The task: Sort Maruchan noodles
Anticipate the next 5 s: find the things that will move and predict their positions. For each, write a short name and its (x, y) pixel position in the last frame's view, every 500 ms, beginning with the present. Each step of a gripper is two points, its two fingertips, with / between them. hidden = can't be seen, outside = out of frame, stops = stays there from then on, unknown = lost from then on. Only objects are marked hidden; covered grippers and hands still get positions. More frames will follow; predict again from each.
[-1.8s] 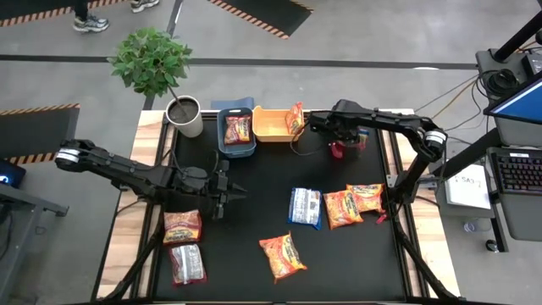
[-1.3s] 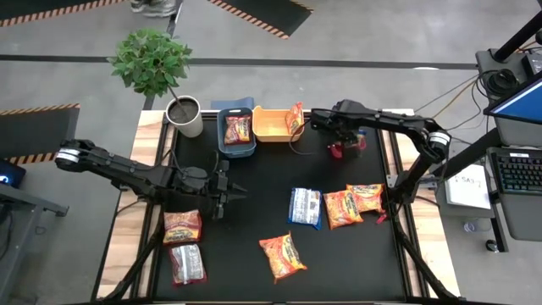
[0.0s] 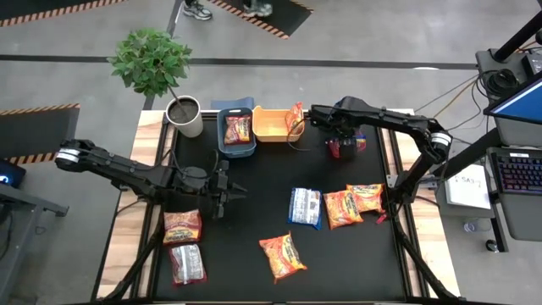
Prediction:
red noodle packet: (182, 226) (182, 226) (182, 226) (182, 226) (182, 226) (182, 226) (186, 225) (201, 219) (231, 212) stops
left gripper: (247, 191)/(246, 197) (247, 194)/(245, 200) (246, 198)/(245, 203) (246, 202)/(245, 207) (237, 208)/(235, 213) (206, 219)/(202, 224) (188, 224)/(183, 229) (201, 219)/(197, 225) (223, 215)/(221, 221) (229, 209)/(227, 219) (227, 201)/(218, 222)
right gripper: (337, 141)/(354, 141) (326, 142)/(337, 146) (313, 148)/(322, 154) (301, 157)/(308, 163) (293, 163)/(299, 169) (292, 165)/(298, 171) (292, 171)/(298, 176) (296, 178)/(301, 183) (295, 179)/(300, 184) (292, 181)/(297, 186) (285, 183)/(290, 186)

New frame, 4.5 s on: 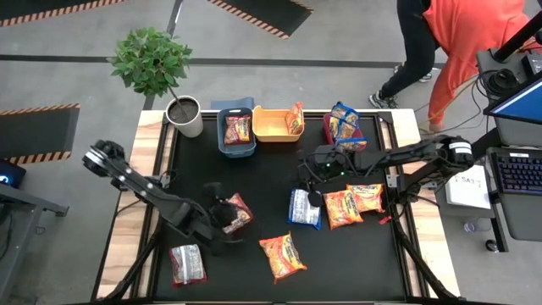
red noodle packet: (232, 215) (232, 215) (232, 215) (232, 215) (233, 209) (235, 203) stops
left gripper: (229, 209)/(227, 219) (227, 201)/(218, 222) (226, 211)/(215, 227) (219, 216)/(218, 225) (222, 213)/(222, 221) (225, 211)/(227, 217) stops
right gripper: (292, 181)/(297, 186) (285, 183)/(290, 186) (285, 183)/(290, 186) (285, 186)/(289, 189) (281, 182)/(285, 185) (278, 178)/(280, 181) (262, 178)/(264, 182) (246, 188)/(253, 197) (241, 192)/(247, 201) (238, 195)/(242, 202) (239, 197)/(242, 201)

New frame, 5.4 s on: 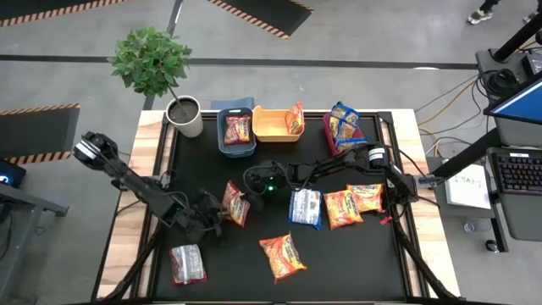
red noodle packet: (235, 203) (238, 201) (244, 190) (248, 186) (249, 186) (250, 186) (250, 186) (249, 186) (248, 186) (248, 186) (246, 178)
left gripper: (229, 210)/(229, 218) (224, 202)/(221, 209) (214, 170)/(219, 181) (220, 181)/(224, 191) (232, 190)/(234, 200) (238, 193)/(239, 201) (242, 194)/(242, 200) (242, 193)/(243, 199) (241, 193)/(242, 199) (239, 192)/(242, 199) (232, 184)/(234, 190)
right gripper: (240, 197)/(242, 200) (240, 193)/(242, 197) (237, 182)/(240, 186) (241, 180)/(243, 185) (257, 175)/(260, 183) (263, 175)/(268, 184) (264, 176)/(270, 186) (251, 179)/(258, 188) (245, 185)/(249, 189) (245, 184)/(249, 187) (244, 175)/(247, 179)

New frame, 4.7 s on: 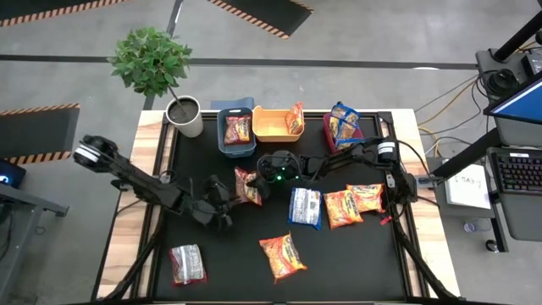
red noodle packet: (248, 186) (244, 174) (240, 148) (235, 123) (232, 123) (228, 128) (224, 134) stops
left gripper: (237, 191)/(241, 199) (229, 179)/(229, 185) (215, 163)/(217, 168) (202, 147)/(204, 151) (202, 148)/(204, 152) (205, 153)/(207, 157) (208, 158)/(209, 162) (222, 177)/(222, 181) (234, 191)/(234, 195) (246, 199)/(246, 203) (248, 201)/(248, 205)
right gripper: (246, 183)/(249, 186) (243, 170)/(246, 174) (237, 150)/(241, 152) (232, 129)/(236, 131) (229, 129)/(235, 130) (226, 135)/(235, 134) (224, 140)/(235, 137) (231, 159)/(238, 162) (262, 169)/(262, 178) (289, 182)/(293, 191) (313, 196)/(316, 204)

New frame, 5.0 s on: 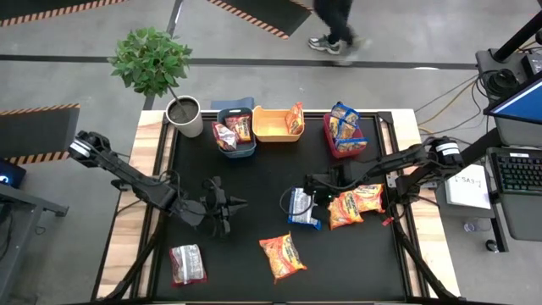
orange noodle packet: (342, 208) (342, 208) (342, 208) (319, 208) (286, 202) (259, 195) stops
blue and white noodle packet: (305, 208) (305, 208) (305, 208) (287, 208) (260, 210) (236, 213) stops
right gripper: (313, 196)/(316, 204) (317, 199)/(320, 207) (337, 205)/(341, 212) (324, 209)/(329, 215) (301, 200)/(306, 208) (283, 189)/(286, 200) (277, 180)/(280, 193) (271, 175)/(275, 189) (272, 180)/(280, 192) (270, 178)/(280, 192) (263, 179)/(277, 193)

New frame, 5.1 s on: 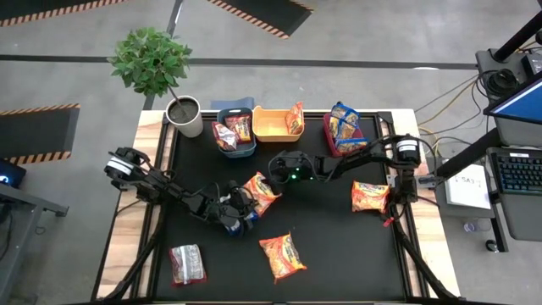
orange noodle packet: (260, 194) (260, 195) (262, 186) (264, 177) (266, 172) (268, 179) (269, 186) (268, 188) (268, 189) (268, 190) (270, 195)
left gripper: (257, 200)/(258, 204) (257, 200)/(258, 204) (256, 200)/(257, 204) (255, 199)/(255, 205) (254, 197)/(254, 205) (252, 189)/(256, 203) (250, 181)/(257, 202) (255, 182)/(262, 202) (257, 186)/(264, 199) (260, 192)/(265, 198) (263, 199)/(266, 202)
right gripper: (262, 180)/(276, 193) (255, 187)/(266, 197) (260, 179)/(268, 187) (265, 171)/(270, 177) (269, 166)/(272, 170) (272, 175)/(272, 179) (275, 183)/(272, 188) (274, 185)/(270, 190) (274, 184)/(270, 190) (273, 180)/(271, 192) (277, 175)/(278, 193)

